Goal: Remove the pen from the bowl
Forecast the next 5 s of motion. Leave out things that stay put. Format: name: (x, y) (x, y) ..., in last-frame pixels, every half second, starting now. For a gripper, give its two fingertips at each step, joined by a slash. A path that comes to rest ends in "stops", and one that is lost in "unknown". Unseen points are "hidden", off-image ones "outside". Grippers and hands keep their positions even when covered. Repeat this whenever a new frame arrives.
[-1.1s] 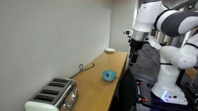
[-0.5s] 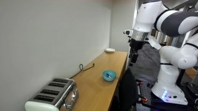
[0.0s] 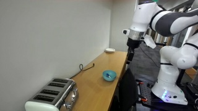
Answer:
gripper: (128, 56)/(127, 63) (119, 58)/(115, 62) (116, 66)/(110, 69) (116, 70)/(110, 72) (116, 72)/(109, 74) (116, 72)/(109, 74) (113, 72)/(106, 74) (111, 74)/(105, 75) (110, 75)/(105, 76) (108, 76)/(106, 76) (108, 75)/(107, 75)

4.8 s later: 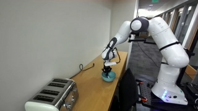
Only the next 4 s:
white pen with purple cap: (109, 77) (109, 75) (108, 73) (103, 71) (98, 72) (96, 79) (94, 82) (94, 84) (93, 85)
gripper: (107, 75)/(107, 76) (108, 73)/(107, 74) (108, 71)/(107, 71) (102, 68)/(101, 68) (96, 70)/(95, 70) (94, 77)/(93, 77) (93, 79)/(91, 80) (98, 74)/(92, 76) (104, 66)/(98, 69)

